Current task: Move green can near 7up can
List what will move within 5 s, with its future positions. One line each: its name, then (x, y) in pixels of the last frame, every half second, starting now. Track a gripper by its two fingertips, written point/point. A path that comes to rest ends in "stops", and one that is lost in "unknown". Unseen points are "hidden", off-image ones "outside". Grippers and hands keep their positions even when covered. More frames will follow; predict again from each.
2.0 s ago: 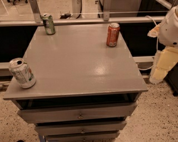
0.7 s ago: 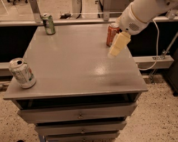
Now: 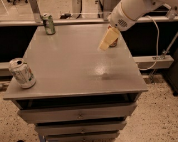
robot gripper: (100, 50)/(109, 18) (88, 44)/(100, 18) (73, 38)/(87, 17) (58, 30)/(67, 17) (46, 30)/(56, 18) (41, 33)/(51, 20) (38, 32)/(48, 20) (39, 31)/(48, 19) (41, 31)/(49, 19) (42, 29)/(49, 19) (44, 26)/(49, 19)

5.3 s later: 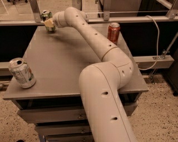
green soda can: (49, 21) (55, 21) (64, 25) (65, 30) (66, 34) (63, 36) (57, 39) (51, 44) (49, 49) (47, 54) (45, 60)
robot gripper: (44, 24)/(50, 19) (52, 24)/(56, 18) (61, 28)/(66, 21) (63, 34)/(68, 25) (65, 40)/(70, 29) (63, 41)/(67, 29) (57, 45)/(61, 33) (51, 49)/(55, 38) (50, 54)/(53, 42) (49, 58)/(51, 46) (48, 65)/(49, 51)

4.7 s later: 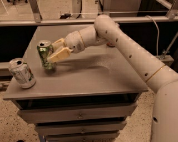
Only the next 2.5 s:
green soda can: (47, 55) (45, 61) (44, 63) stops
robot gripper: (48, 60)/(51, 47) (47, 66)/(48, 51) (47, 69)/(46, 52) (52, 69)/(50, 48) (66, 63)/(64, 36) (80, 58)/(78, 24)

